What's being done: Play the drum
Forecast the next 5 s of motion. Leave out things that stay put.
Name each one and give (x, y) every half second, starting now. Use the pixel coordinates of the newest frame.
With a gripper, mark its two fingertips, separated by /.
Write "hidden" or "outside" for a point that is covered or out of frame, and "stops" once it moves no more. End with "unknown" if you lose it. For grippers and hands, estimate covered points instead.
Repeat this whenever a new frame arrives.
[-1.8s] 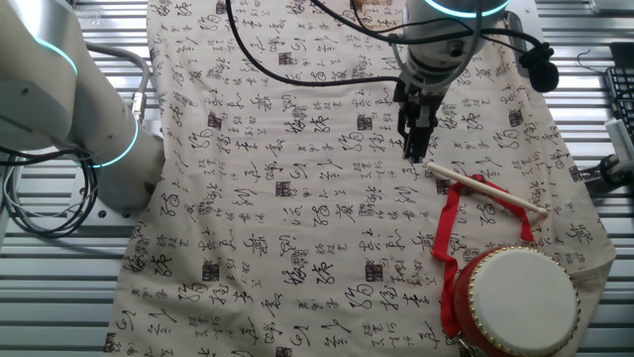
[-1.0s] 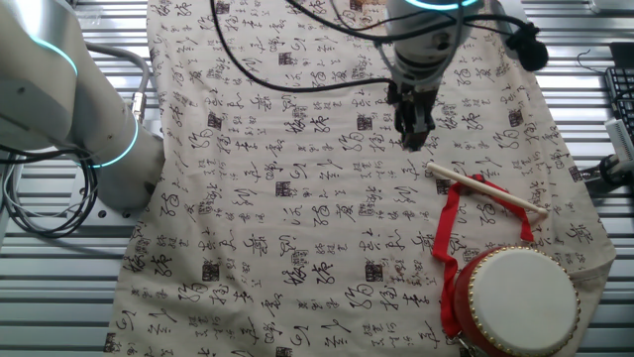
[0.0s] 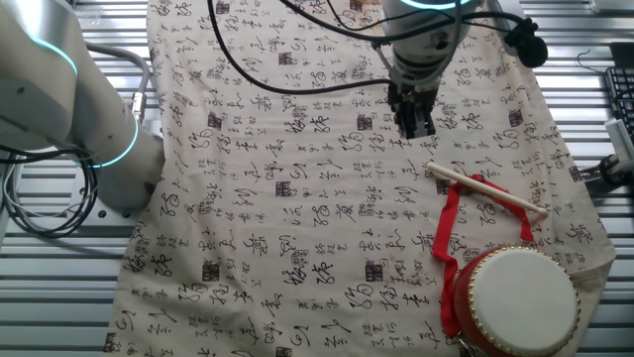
gripper: (405, 134)/(405, 134) (405, 134)/(405, 134) (405, 134)/(405, 134) (405, 134)/(405, 134) (405, 134)/(405, 134) (405, 134)/(405, 134) (411, 147)/(411, 147) (429, 156)/(429, 156) (434, 158)/(434, 158) (443, 147)/(443, 147) (443, 142)/(443, 142)

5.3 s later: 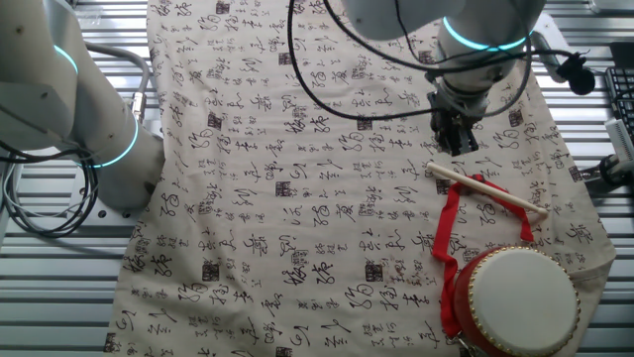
gripper: (442, 149)/(442, 149) (442, 148)/(442, 148) (443, 145)/(443, 145) (443, 145)/(443, 145) (443, 153)/(443, 153) (447, 163)/(447, 163) (455, 170)/(455, 170) (456, 171)/(456, 171) (461, 173)/(461, 173) (464, 172)/(464, 172) (467, 172)/(467, 172)

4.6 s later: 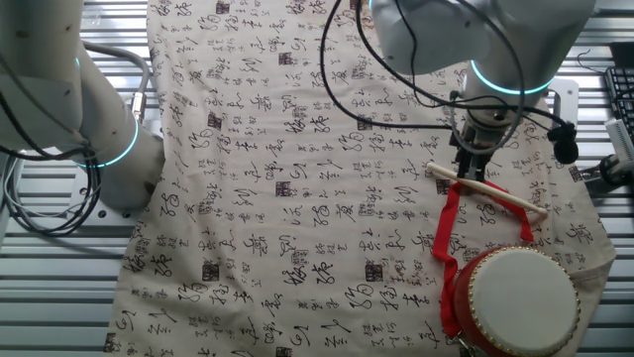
gripper: (465, 172)/(465, 172) (467, 172)/(467, 172) (466, 173)/(466, 173) (471, 171)/(471, 171) (470, 171)/(470, 172) (470, 165)/(468, 181) (468, 165)/(465, 183) stops

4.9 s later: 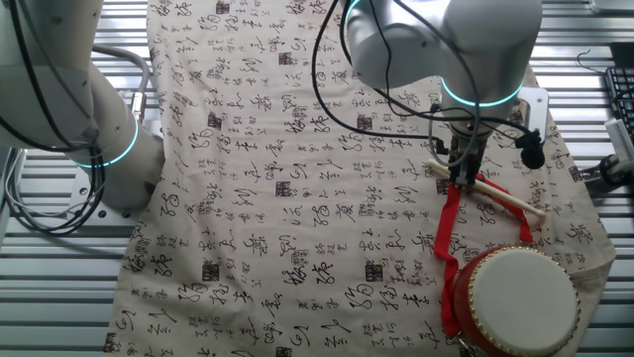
wooden drumstick: (485, 187) (486, 187) (486, 187) (486, 187) (485, 186) (488, 184) (491, 182) (493, 180) (498, 176) (503, 172) (504, 169)
gripper: (463, 173)/(461, 182) (463, 169)/(461, 186) (461, 169)/(458, 187) (460, 173)/(458, 184) (460, 174)/(459, 183) (459, 176)/(459, 181) (460, 176)/(459, 181) (464, 173)/(464, 178) (467, 172)/(466, 178) (473, 164)/(472, 169) (474, 161)/(473, 167)

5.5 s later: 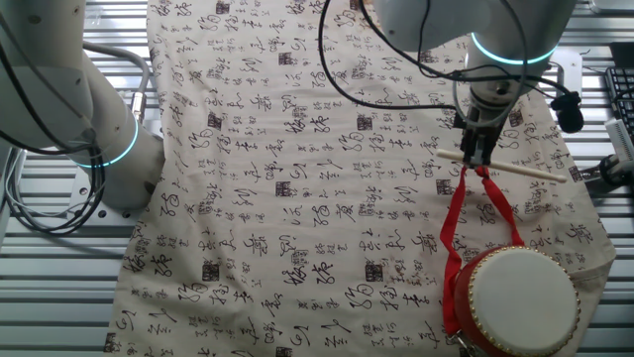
wooden drumstick: (500, 166) (500, 165) (498, 165) (496, 165) (495, 166) (497, 170) (497, 165) (483, 159) (458, 155) (441, 154) (423, 152)
gripper: (471, 158)/(470, 164) (470, 158)/(470, 163) (468, 158)/(468, 163) (465, 162)/(465, 167) (464, 164)/(464, 169) (467, 167)/(466, 172) (470, 157)/(470, 163) (452, 156)/(452, 162) (425, 149)/(425, 155) (407, 145)/(407, 151) (391, 151)/(391, 156)

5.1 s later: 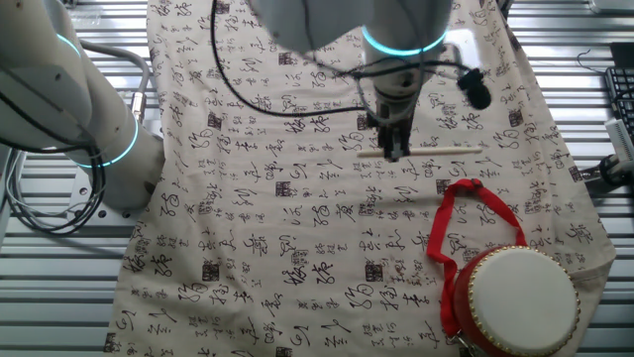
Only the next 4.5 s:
wooden drumstick: (419, 152) (419, 164) (418, 178) (414, 181) (409, 189) (406, 199) (407, 207) stops
gripper: (390, 152)/(391, 158) (389, 165)/(389, 171) (387, 176)/(387, 183) (381, 175)/(381, 181) (373, 190)/(374, 197) (371, 199)/(372, 206) (369, 209)/(370, 216) stops

